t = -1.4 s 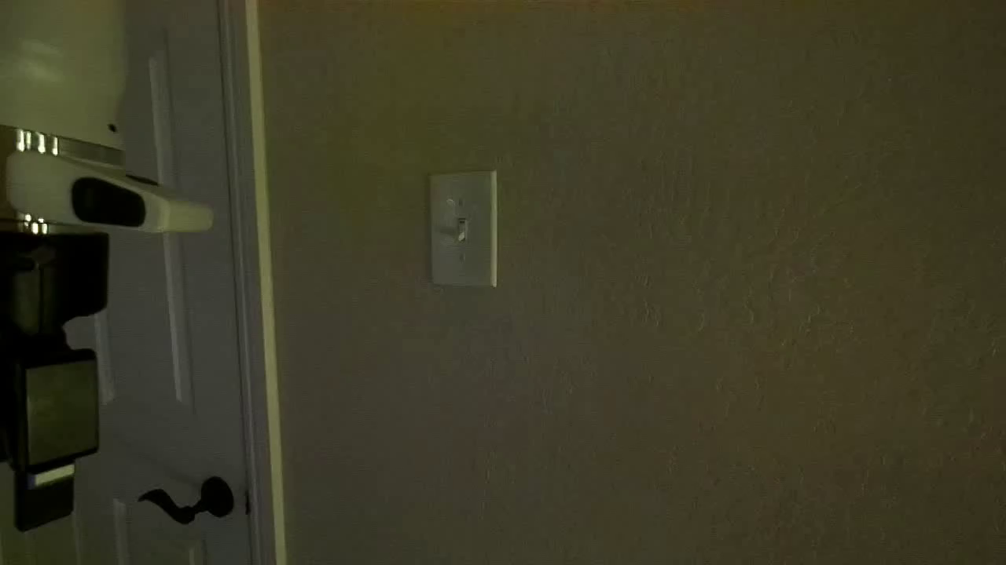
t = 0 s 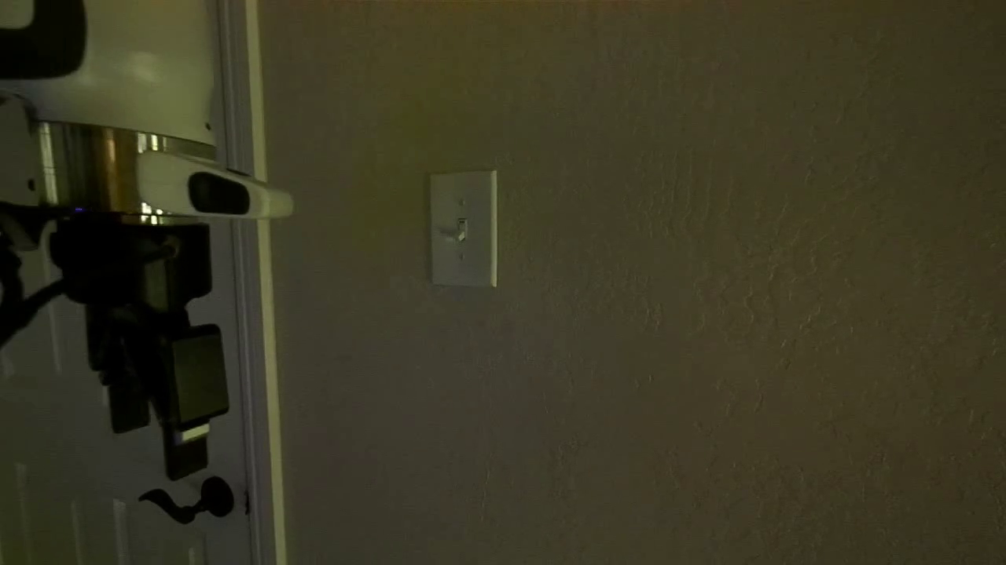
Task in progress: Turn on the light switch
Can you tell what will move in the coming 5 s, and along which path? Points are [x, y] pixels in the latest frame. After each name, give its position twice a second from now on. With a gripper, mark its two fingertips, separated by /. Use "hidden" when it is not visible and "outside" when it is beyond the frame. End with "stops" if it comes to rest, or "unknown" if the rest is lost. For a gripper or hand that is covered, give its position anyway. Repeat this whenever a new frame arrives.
gripper: [183, 474]/[130, 434] [345, 422]/[273, 399] [374, 411]/[297, 392] [395, 379]/[323, 368] [427, 343]/[375, 342] [446, 318]/[430, 319] [468, 290]/[465, 290] [468, 276]/[465, 276] [472, 243]/[469, 243] [477, 231]/[475, 231] [476, 270]/[473, 270]

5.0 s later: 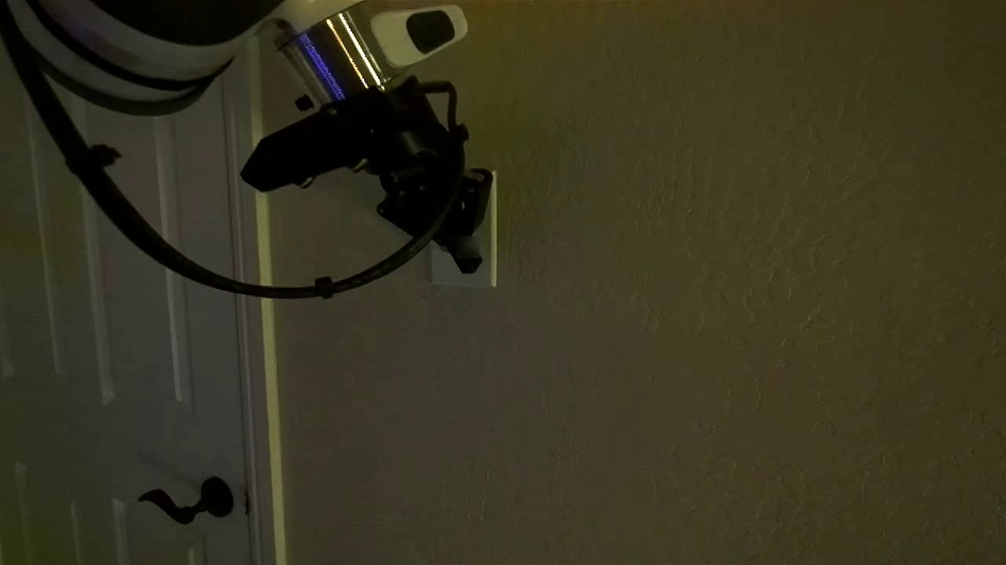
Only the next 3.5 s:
gripper: [476, 270]/[473, 270] [460, 268]/[457, 269] [461, 258]/[459, 258] [462, 251]/[459, 252] [462, 249]/[459, 249] [459, 198]/[456, 199] [438, 266]/[435, 266] [344, 381]/[341, 380]

